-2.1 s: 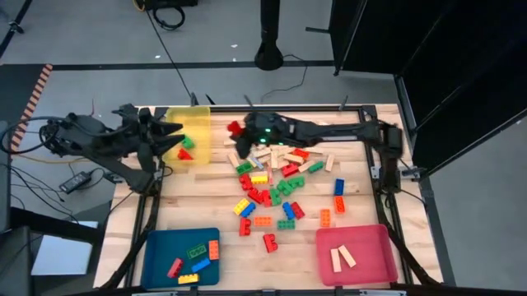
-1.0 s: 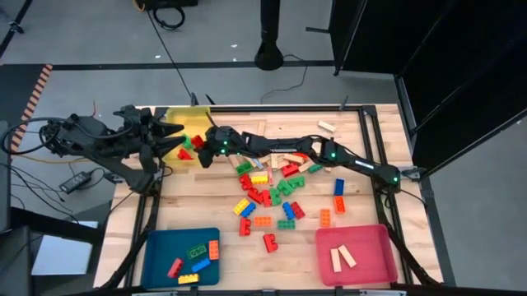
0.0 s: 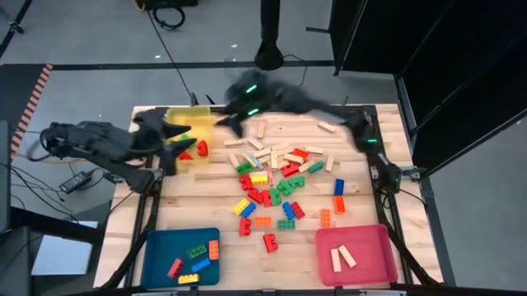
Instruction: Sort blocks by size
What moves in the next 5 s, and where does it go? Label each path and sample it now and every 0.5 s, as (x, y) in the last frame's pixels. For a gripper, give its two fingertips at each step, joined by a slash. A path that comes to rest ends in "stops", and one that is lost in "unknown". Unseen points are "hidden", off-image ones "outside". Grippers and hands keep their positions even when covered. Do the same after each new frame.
robot's left gripper: (192, 128)/(197, 139) (238, 125)/(243, 136) (247, 133)/(249, 143) (237, 137)/(238, 146) (232, 142)/(232, 151) (231, 140)/(232, 146) (238, 134)/(239, 143) (235, 134)/(238, 145) (239, 136)/(242, 147) (230, 138)/(234, 148) (232, 141)/(233, 146)
robot's right gripper: (220, 123)/(222, 113) (305, 101)/(310, 87) (330, 123)/(333, 110) (331, 126)/(334, 112) stops

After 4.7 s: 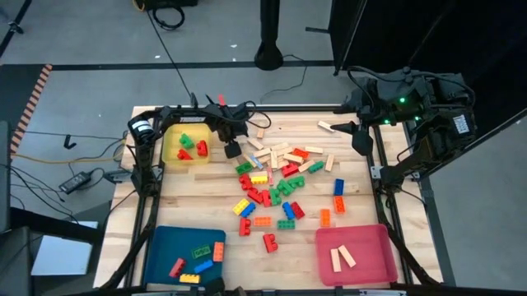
plain wooden block: hidden hidden (253, 129) (302, 127) (351, 187) (343, 232) (337, 243) (324, 262) stops
robot's left gripper: (230, 138)/(234, 148) (233, 142)/(234, 145) (246, 133)/(248, 136) (299, 127)/(300, 131) (339, 186)/(339, 192) (343, 233)/(342, 238) (340, 238)/(336, 250) (340, 197)/(335, 212) (270, 137)/(267, 154) (246, 136)/(243, 154) (242, 138)/(238, 156)
robot's right gripper: (331, 128)/(333, 114) (331, 128)/(333, 114) (343, 125)/(344, 110) (391, 99)/(395, 87) (390, 104)/(392, 92) (374, 120)/(377, 109) (372, 125)/(374, 114) (367, 131)/(370, 120) (348, 155)/(357, 149) (336, 183)/(349, 181) (334, 189)/(348, 189)

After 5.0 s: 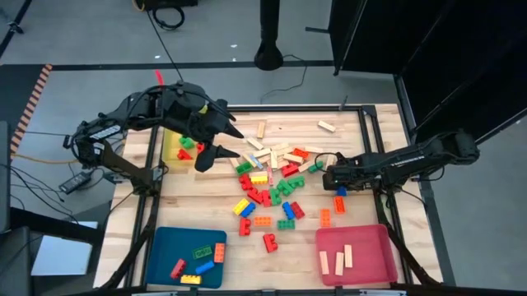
blue toy brick: (341, 188) (343, 188) hidden (256, 175) (218, 208) (204, 247) (210, 243) stops
robot's left gripper: (242, 138)/(238, 156) (236, 131)/(234, 149) (203, 103)/(204, 123) (191, 98)/(192, 118) stops
robot's right gripper: (334, 189)/(348, 189) (339, 190)/(347, 188) (309, 173)/(316, 171) (247, 183)/(251, 177) (204, 219)/(204, 210) (205, 254)/(202, 247) (212, 230)/(206, 211) (281, 179)/(286, 164) (338, 194)/(352, 188) (336, 210)/(349, 206) (331, 209)/(344, 206)

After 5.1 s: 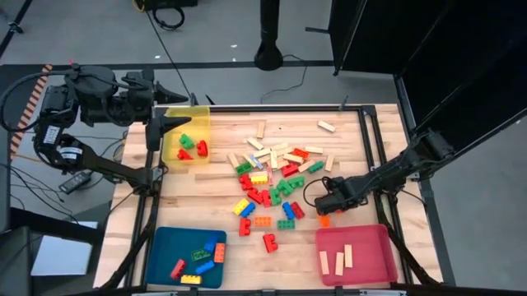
orange toy brick: (339, 205) (338, 203) hidden (259, 166) (216, 198) (191, 237) (196, 246) (176, 240) stops
robot's right gripper: (332, 209)/(344, 207) (329, 203)/(337, 202) (282, 180)/(288, 177) (253, 173)/(255, 165) (210, 206)/(209, 198) (191, 245)/(187, 238) (196, 255)/(191, 244) (208, 224)/(201, 207) (283, 191)/(285, 175) (283, 213)/(292, 201) (283, 214)/(290, 206)

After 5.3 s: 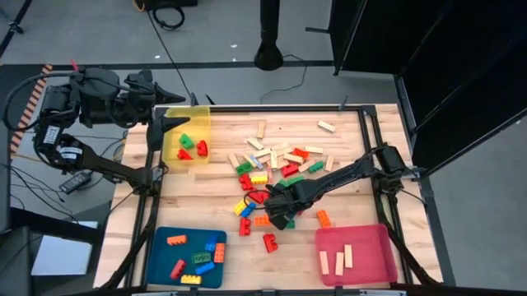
blue toy brick: hidden hidden hidden (233, 196) (197, 213) (170, 224) stops
robot's left gripper: (185, 100)/(189, 118) (185, 99)/(189, 118) (184, 97)/(189, 116) (183, 95)/(189, 113) (182, 93)/(188, 111) (181, 105)/(188, 121) (190, 156)/(195, 170) (173, 188)/(174, 188) (165, 206)/(165, 206) (164, 221)/(164, 221) (161, 225)/(161, 225)
robot's right gripper: (286, 209)/(287, 209) (277, 199)/(278, 199) (270, 196)/(270, 196) (233, 194)/(233, 194) (217, 213)/(217, 212) (238, 209)/(237, 198) (292, 166)/(292, 154) (320, 136)/(322, 127) (326, 138)/(327, 131) stops

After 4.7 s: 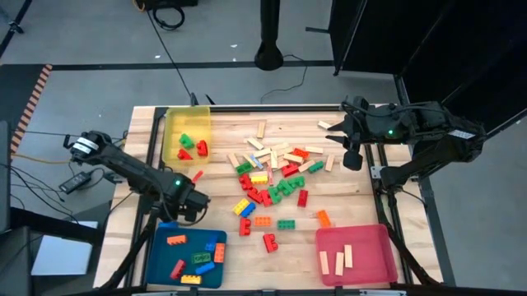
blue toy brick: (168, 224) (170, 224) (180, 218) (180, 218) (180, 218) (194, 211) (228, 191) (235, 187) stops
robot's left gripper: (164, 222)/(164, 222) (166, 229)/(166, 229) (207, 217)/(207, 217) (172, 212)/(172, 212) (174, 218)/(174, 218) (186, 222)/(186, 222) (249, 179)/(249, 179) (243, 150)/(243, 150) (239, 158)/(239, 158) (227, 160)/(227, 161) (212, 167)/(212, 167)
robot's right gripper: (326, 137)/(328, 130) (326, 137)/(328, 130) (325, 136)/(326, 129) (324, 136)/(326, 129) (325, 136)/(326, 129) (327, 138)/(328, 130) (325, 133)/(327, 126) (308, 153)/(310, 147) (318, 177)/(314, 163) (316, 178)/(314, 170) (312, 170)/(312, 170)

